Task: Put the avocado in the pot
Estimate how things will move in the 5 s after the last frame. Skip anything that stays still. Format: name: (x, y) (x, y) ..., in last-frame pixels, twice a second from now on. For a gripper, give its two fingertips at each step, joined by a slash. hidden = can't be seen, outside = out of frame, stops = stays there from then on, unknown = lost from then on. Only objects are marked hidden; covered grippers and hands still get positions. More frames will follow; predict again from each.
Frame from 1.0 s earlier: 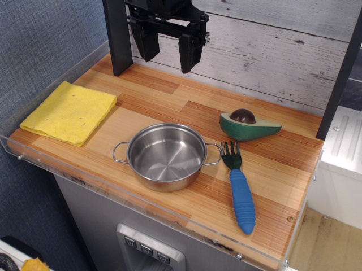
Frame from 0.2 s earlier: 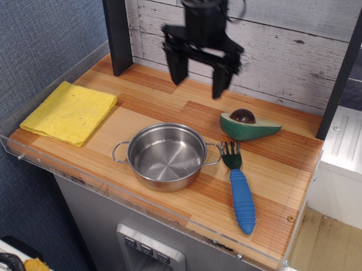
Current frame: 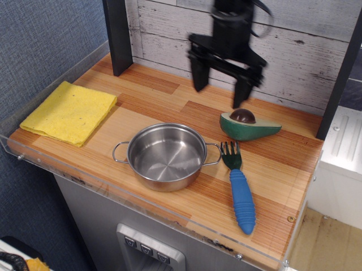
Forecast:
toy avocado half: (247, 125) (247, 125) (251, 126) (257, 127) (272, 123) (265, 124) (265, 120) (266, 116) (267, 115) (261, 107) (256, 104)
black robot gripper: (199, 91)/(237, 108) (209, 107)/(244, 124) (206, 126)/(240, 143) (207, 137)/(241, 154) (220, 133)/(255, 150) (245, 110)/(284, 126) (257, 129)/(298, 141) (250, 130)/(290, 142) (239, 130)/(278, 143) (235, 128)/(263, 138) (232, 129)/(256, 137)

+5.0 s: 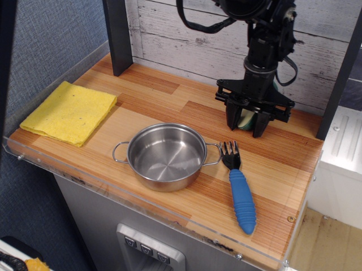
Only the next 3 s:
toy avocado half: (256, 104) (243, 76) (196, 86) (169, 138) (170, 156) (173, 155) (174, 155)
black robot gripper: (232, 129)/(256, 137) (213, 104)/(238, 111) (163, 119)/(188, 127) (139, 162)/(164, 173) (139, 167)/(174, 181) (133, 121)/(174, 137) (131, 103)/(174, 112)

